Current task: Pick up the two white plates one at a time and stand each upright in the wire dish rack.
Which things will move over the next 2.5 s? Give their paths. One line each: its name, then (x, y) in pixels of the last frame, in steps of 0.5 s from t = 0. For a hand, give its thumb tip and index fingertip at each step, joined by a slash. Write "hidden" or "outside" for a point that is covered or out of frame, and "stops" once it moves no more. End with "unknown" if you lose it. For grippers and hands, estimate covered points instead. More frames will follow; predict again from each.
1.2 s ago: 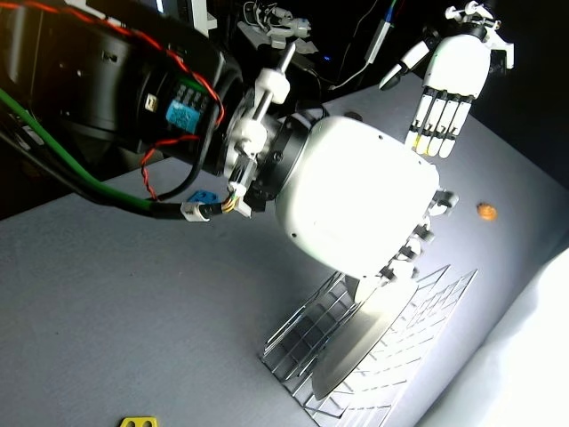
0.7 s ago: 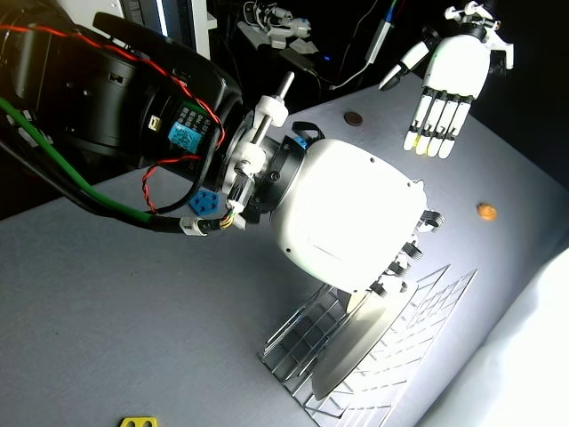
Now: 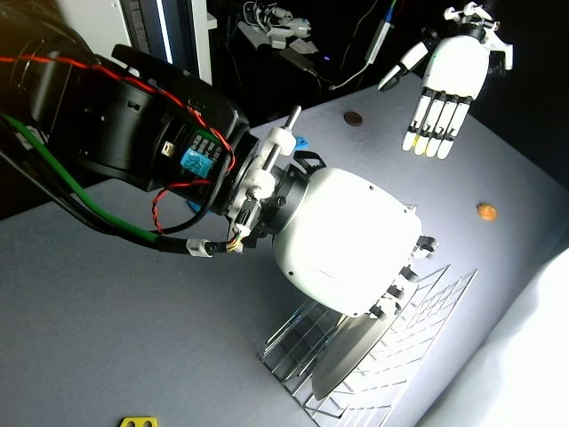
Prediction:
small white plate: (365, 282) (358, 283) (355, 284) stops
large white plate: (365, 339) (370, 347) (368, 353) (366, 356) (361, 352) (355, 349)
left robot hand: (378, 251)/(406, 254) (373, 251)/(406, 262) (369, 250)/(406, 268) (370, 246)/(409, 269) (382, 227)/(438, 242) (394, 211)/(465, 215)
right robot hand: (380, 89)/(405, 149) (380, 88)/(405, 149) (380, 89)/(405, 149) (379, 88)/(405, 149) (376, 86)/(401, 142) (373, 85)/(397, 135)

